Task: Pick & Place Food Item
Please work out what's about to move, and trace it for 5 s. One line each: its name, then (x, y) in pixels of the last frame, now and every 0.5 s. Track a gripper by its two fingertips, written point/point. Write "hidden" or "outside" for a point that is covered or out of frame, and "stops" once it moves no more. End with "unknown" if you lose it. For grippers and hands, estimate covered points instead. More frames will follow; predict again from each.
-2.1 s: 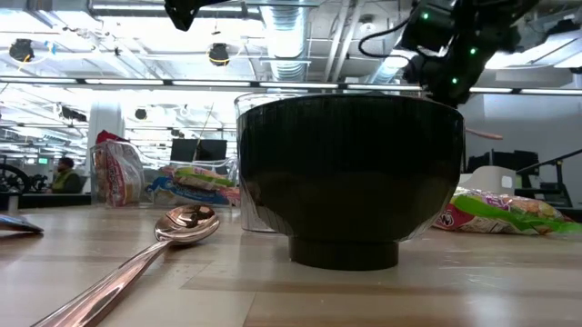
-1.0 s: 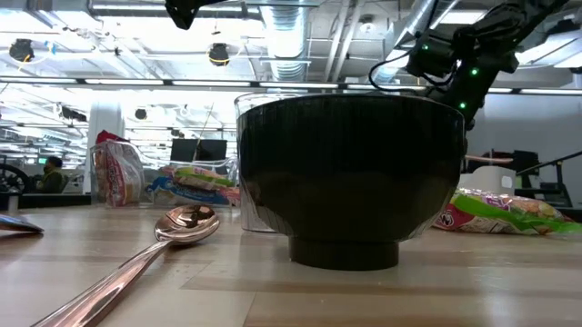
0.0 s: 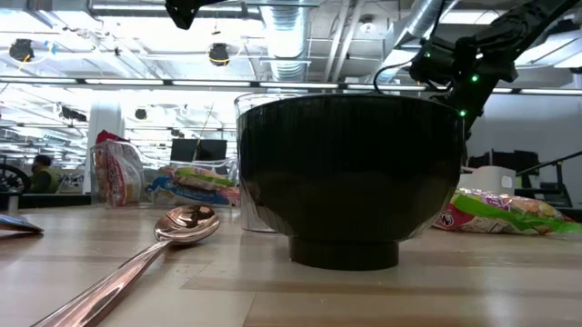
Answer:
robot's left gripper: outside outside outside outside outside outside outside (257, 12)/outside (263, 7)/outside outside outside
robot's right gripper: (429, 164)/(429, 164) (433, 172)/(433, 172) (433, 173)/(433, 173) (433, 175)/(433, 172) (432, 175)/(432, 171) (423, 165)/(424, 162) (407, 158)/(408, 155) (411, 155)/(412, 153) (436, 82)/(435, 85) (468, 13)/(461, 21) outside

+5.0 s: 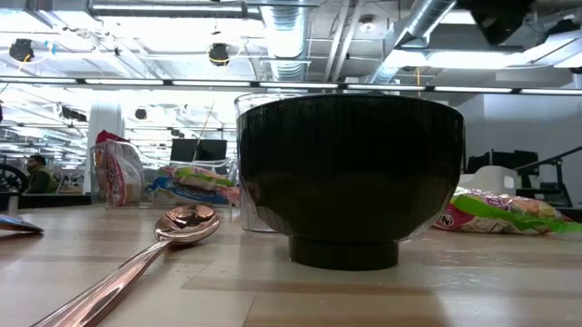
robot's left gripper: outside outside outside outside outside (82, 19)/outside outside outside outside outside outside

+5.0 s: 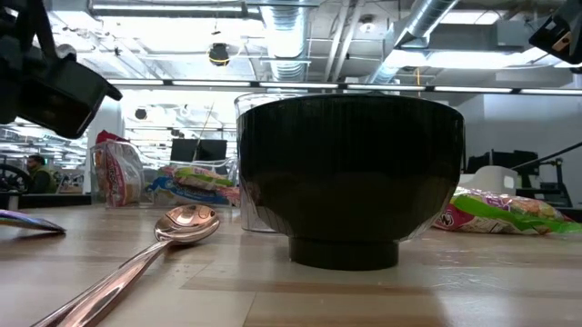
iridescent spoon: (24, 221) (38, 219) (61, 197) (69, 167) hidden hidden hidden hidden hidden hidden (350, 1)
robot's left gripper: outside outside (9, 237)/(10, 237) (84, 101)/(84, 101) outside outside outside outside outside outside outside
robot's right gripper: outside outside outside outside/(560, 48) (484, 2)/(469, 13) outside outside outside outside outside outside

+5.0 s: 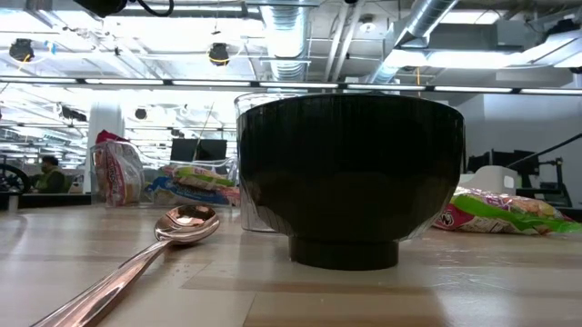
iridescent spoon: (350, 1) (350, 4) (354, 4) (359, 6) (364, 8) hidden (435, 53) (439, 92) (444, 105) (450, 118) (450, 130)
robot's right gripper: outside outside outside outside outside outside (430, 51)/(430, 51) (445, 100)/(445, 100) (449, 111)/(449, 111) (448, 123)/(448, 123) (447, 133)/(447, 133)

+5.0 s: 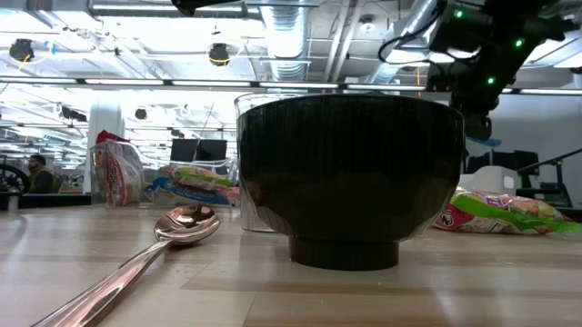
iridescent spoon: (450, 130) (449, 125) (447, 131) (446, 137) (447, 142) (449, 149) (448, 154) (449, 163) (449, 168) hidden hidden
robot's right gripper: (447, 133)/(447, 133) (447, 125)/(447, 125) (445, 126)/(445, 126) (444, 136)/(444, 136) (444, 142)/(444, 142) (449, 149)/(449, 149) (453, 157)/(453, 157) (453, 164)/(453, 164) (457, 176)/(457, 175) stops

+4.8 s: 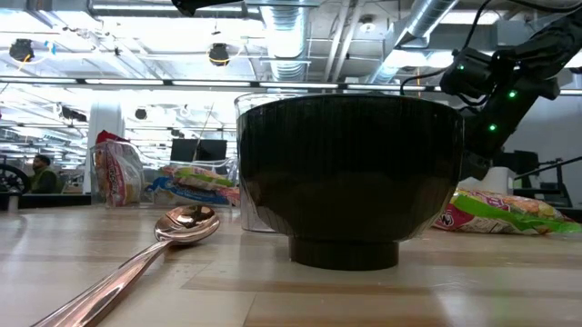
robot's left gripper: outside outside outside outside outside outside outside outside outside (245, 0)/outside (243, 6)/outside
robot's right gripper: (455, 178)/(457, 175) (455, 179)/(455, 178) (458, 178)/(458, 178) (455, 159)/(455, 159) (467, 169)/(467, 169) (476, 177)/(476, 177) (487, 176)/(487, 176) (485, 175)/(485, 175) (477, 150)/(477, 150) (421, 66)/(421, 66) (449, 26)/(449, 26)

